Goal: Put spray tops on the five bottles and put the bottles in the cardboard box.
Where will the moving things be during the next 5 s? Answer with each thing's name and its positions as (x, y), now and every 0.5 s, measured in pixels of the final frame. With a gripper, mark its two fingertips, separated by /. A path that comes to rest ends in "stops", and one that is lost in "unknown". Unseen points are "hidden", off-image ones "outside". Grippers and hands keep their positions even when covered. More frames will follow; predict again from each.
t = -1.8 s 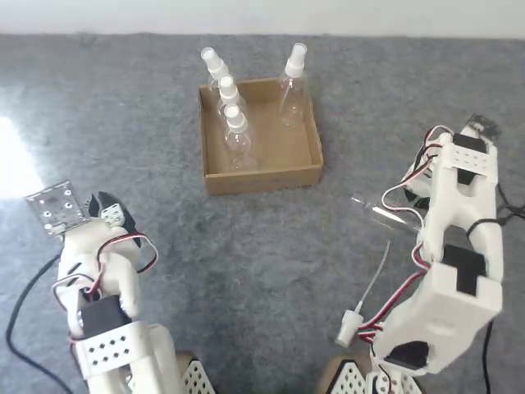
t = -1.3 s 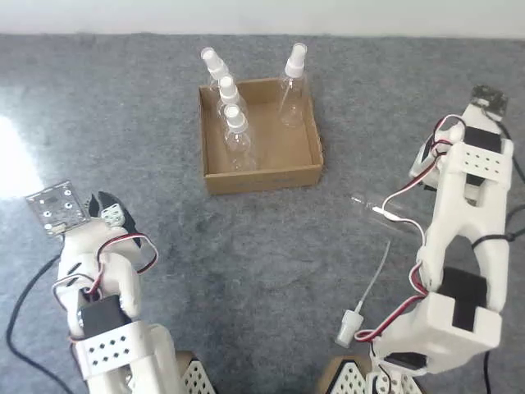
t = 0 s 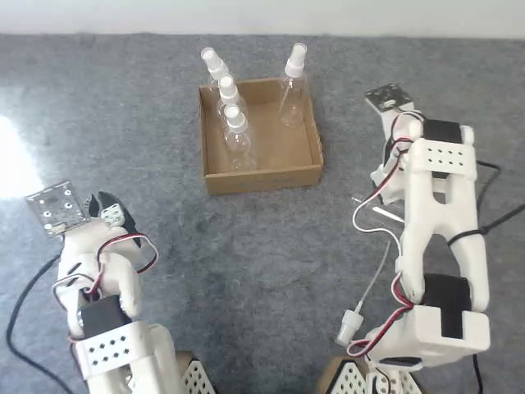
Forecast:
clear plastic bottle: (392, 216) (392, 216) (392, 216) (393, 216) (394, 218) (395, 219) (395, 219) (394, 217) (393, 216) (390, 213) (380, 216)
right gripper: (389, 203)/(421, 188) (375, 214)/(404, 190) (370, 219)/(398, 193) (369, 219)/(396, 193) (367, 223)/(394, 195) (366, 227)/(392, 196) (365, 228)/(391, 197) (364, 224)/(390, 196) (364, 229)/(389, 197) (361, 230)/(387, 197) (347, 219)/(376, 194)

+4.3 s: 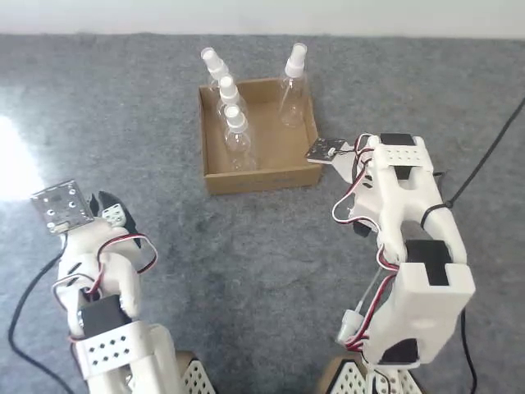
clear plastic bottle: (389, 210) (393, 217) (360, 214) (327, 212) (300, 211) (298, 213) (295, 216) (289, 217) (284, 217) (282, 217) (275, 216)
left gripper: (93, 193)/(99, 191) (93, 193)/(99, 191) (93, 193)/(99, 191) (93, 193)/(99, 191) (93, 193)/(99, 191) (93, 193)/(99, 191) (96, 192)/(103, 190) (103, 190)/(110, 188) (103, 190)/(110, 188) (105, 189)/(112, 186) (116, 180)/(123, 178)
right gripper: (363, 236)/(386, 197) (359, 222)/(388, 196) (328, 214)/(357, 191) (297, 207)/(326, 185) (272, 202)/(302, 181) (272, 208)/(303, 184) (271, 212)/(302, 186) (267, 216)/(298, 187) (261, 223)/(292, 187) (258, 224)/(288, 188) (251, 222)/(280, 186)

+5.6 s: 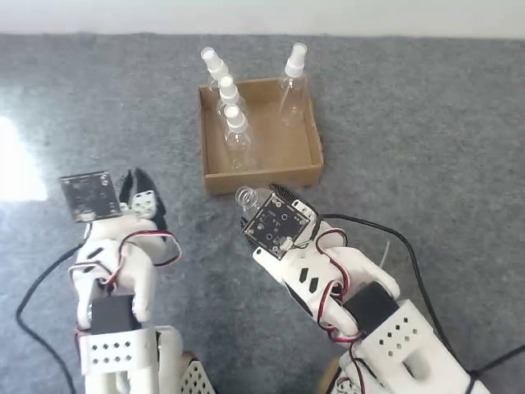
clear plastic bottle: (267, 214) (267, 215) (268, 216) (270, 218) (269, 218) (267, 218) (299, 208) (349, 193) (408, 184) (463, 185) (490, 191)
left gripper: (130, 169)/(137, 167) (173, 170)/(180, 169) (207, 173)/(214, 174) (227, 179)/(234, 182) (240, 181)/(246, 184) (233, 182)/(240, 185) (227, 183)/(246, 188) (241, 198)/(270, 211) (272, 227)/(305, 252) (288, 238)/(324, 269) (308, 251)/(342, 284)
right gripper: (242, 218)/(271, 185) (242, 220)/(271, 187) (244, 223)/(273, 189) (246, 227)/(276, 191) (246, 227)/(276, 191) (245, 229)/(273, 193) (274, 210)/(308, 177) (322, 183)/(365, 161) (383, 163)/(432, 157) (440, 159)/(494, 166) (471, 163)/(516, 179)

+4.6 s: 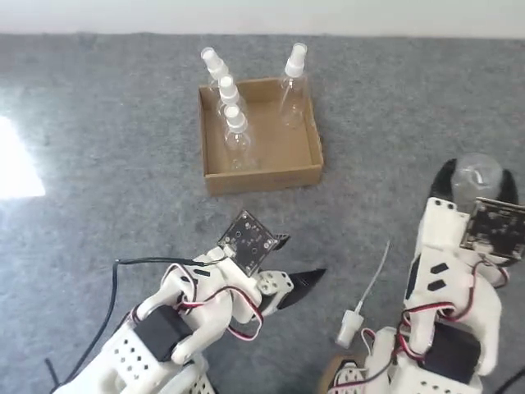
clear plastic bottle: (476, 186) (494, 192) (506, 193) (508, 186) (510, 188) (510, 188) (510, 188) (509, 187) (501, 183) (475, 176) (431, 173)
white spray top with tube: (359, 304) (359, 304) (359, 304) (359, 304) (359, 304) hidden (338, 298) (324, 293) (312, 283) (294, 263) (268, 255)
left gripper: (290, 236)/(326, 268) (313, 255)/(345, 287) (332, 273)/(360, 307) (338, 284)/(361, 315) (342, 290)/(362, 315) (339, 292)/(353, 309) (335, 292)/(344, 300) (325, 283)/(331, 290) (316, 271)/(322, 277) (298, 247)/(305, 251) (264, 233)/(272, 235)
right gripper: (454, 159)/(508, 170) (476, 163)/(519, 181) (489, 163)/(523, 184) (490, 159)/(523, 178) (495, 161)/(523, 181) (495, 161)/(523, 181) (495, 161)/(523, 181) (493, 160)/(523, 180) (484, 157)/(523, 174) (457, 152)/(504, 164) (411, 152)/(456, 157)

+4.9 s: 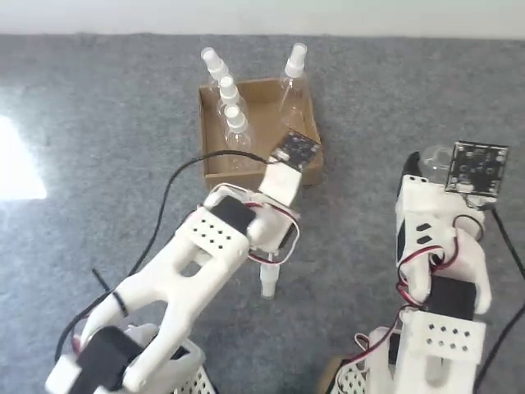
clear plastic bottle: (436, 173) (411, 170) (406, 171) (404, 172) (404, 172) (404, 172) (409, 172) (425, 171) stops
white spray top with tube: (271, 256) (255, 252) (237, 253) (232, 252) (231, 251) (231, 251) (231, 251) (231, 251) (231, 251) (231, 251) (227, 253)
left gripper: (268, 234)/(276, 236) (246, 228)/(254, 230) (205, 220)/(212, 219) (167, 219)/(180, 220) (142, 219)/(162, 229) (156, 230)/(174, 252) (190, 236)/(196, 264) (226, 247)/(223, 277) (247, 261)/(240, 291) (250, 264)/(243, 289) (250, 264)/(246, 284)
right gripper: (417, 152)/(462, 158) (390, 150)/(434, 153) (384, 153)/(429, 153) (383, 154)/(427, 154) (383, 154)/(427, 154) (383, 154)/(427, 154) (388, 154)/(431, 154) (405, 152)/(448, 155) stops

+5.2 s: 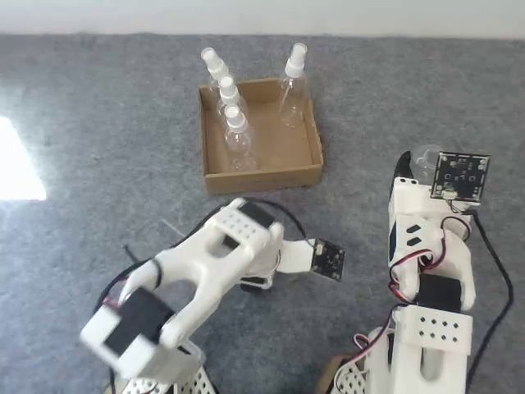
clear plastic bottle: (427, 171) (427, 171) (427, 171) (427, 171) (427, 171) (427, 171) (395, 167) (357, 177) (320, 190) (288, 208) (267, 228)
white spray top with tube: (221, 258) (220, 273) (223, 274) (224, 273) (229, 268) hidden hidden hidden (185, 190) (141, 184) (116, 181)
left gripper: (250, 264)/(249, 283) (249, 262)/(253, 282) (230, 263)/(237, 285) (231, 262)/(239, 283) (235, 259)/(244, 276) (235, 259)/(244, 276) (227, 232)/(240, 245) (204, 197)/(219, 204) (182, 163)/(201, 163) (128, 156)/(153, 150) (99, 159)/(127, 149)
right gripper: (409, 151)/(451, 155) (409, 151)/(451, 155) (409, 151)/(451, 155) (409, 151)/(451, 155) (409, 151)/(451, 155) (409, 151)/(451, 155) (372, 150)/(415, 149) (334, 166)/(375, 157) (297, 184)/(336, 168) (265, 206)/(302, 184) (245, 230)/(277, 203)

